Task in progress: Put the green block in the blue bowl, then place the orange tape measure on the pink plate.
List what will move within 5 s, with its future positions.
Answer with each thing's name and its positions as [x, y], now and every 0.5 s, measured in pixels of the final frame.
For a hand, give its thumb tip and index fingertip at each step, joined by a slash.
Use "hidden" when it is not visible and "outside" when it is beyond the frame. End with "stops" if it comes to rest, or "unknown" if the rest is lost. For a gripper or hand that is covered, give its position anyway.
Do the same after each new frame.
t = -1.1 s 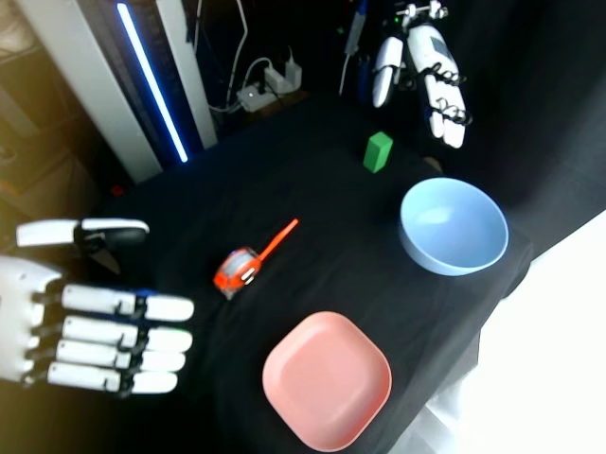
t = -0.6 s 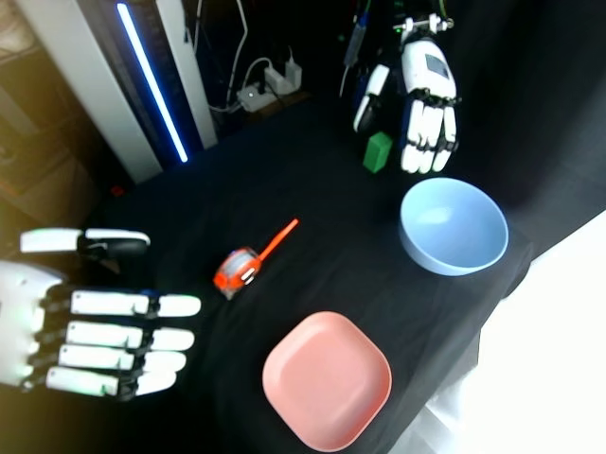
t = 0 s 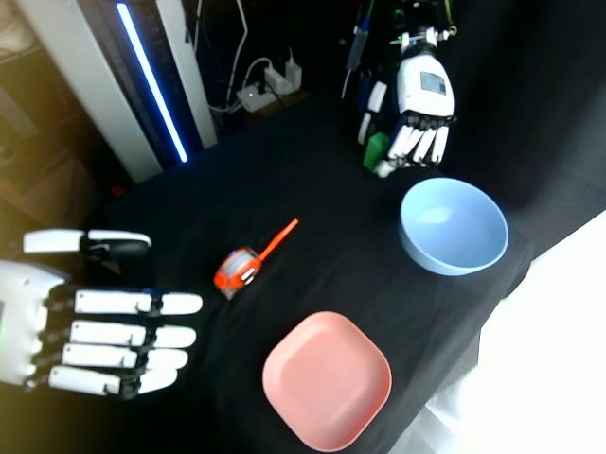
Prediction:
green block: [378, 152] [403, 170] [428, 188] [435, 220] [439, 235] stops
orange tape measure: [241, 270] [241, 270] [241, 270] [241, 270] [241, 270] [241, 270] [241, 270] [240, 270] [238, 269] [235, 268] [262, 276]
left robot hand: [150, 243]/[201, 303] [151, 244]/[203, 304] [153, 246]/[205, 304] [157, 245]/[210, 298] [169, 200]/[238, 246] [199, 213]/[272, 245] [223, 227]/[289, 247] [229, 253]/[274, 276] [229, 253]/[269, 277] [226, 250]/[269, 277] [241, 255]/[314, 288]
right robot hand: [362, 143]/[381, 173] [385, 162]/[408, 187] [408, 182]/[435, 201] [423, 196]/[455, 229] [390, 154]/[424, 185] [349, 120]/[390, 151] [352, 115]/[398, 143] [353, 113]/[399, 141] [354, 113]/[398, 139] stops

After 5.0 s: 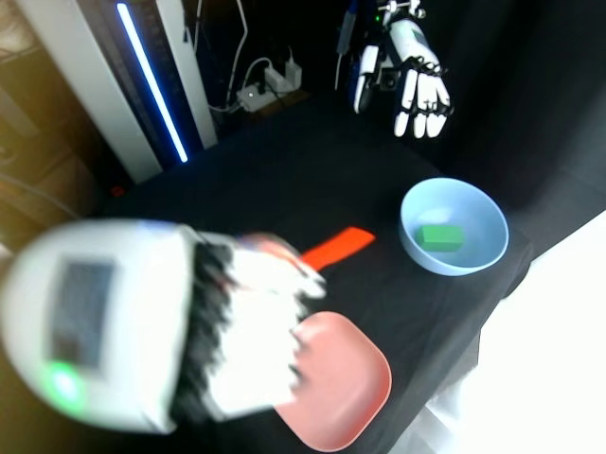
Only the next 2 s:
orange tape measure: [262, 276] [320, 326] hidden [332, 373] [332, 373]
left robot hand: [241, 255]/[314, 288] [304, 301]/[390, 338] [306, 270]/[440, 315] [255, 182]/[396, 209] [184, 121]/[228, 128]
right robot hand: [358, 112]/[399, 134] [355, 111]/[395, 136] [358, 106]/[403, 128] [359, 79]/[440, 93] [344, 52]/[469, 77]

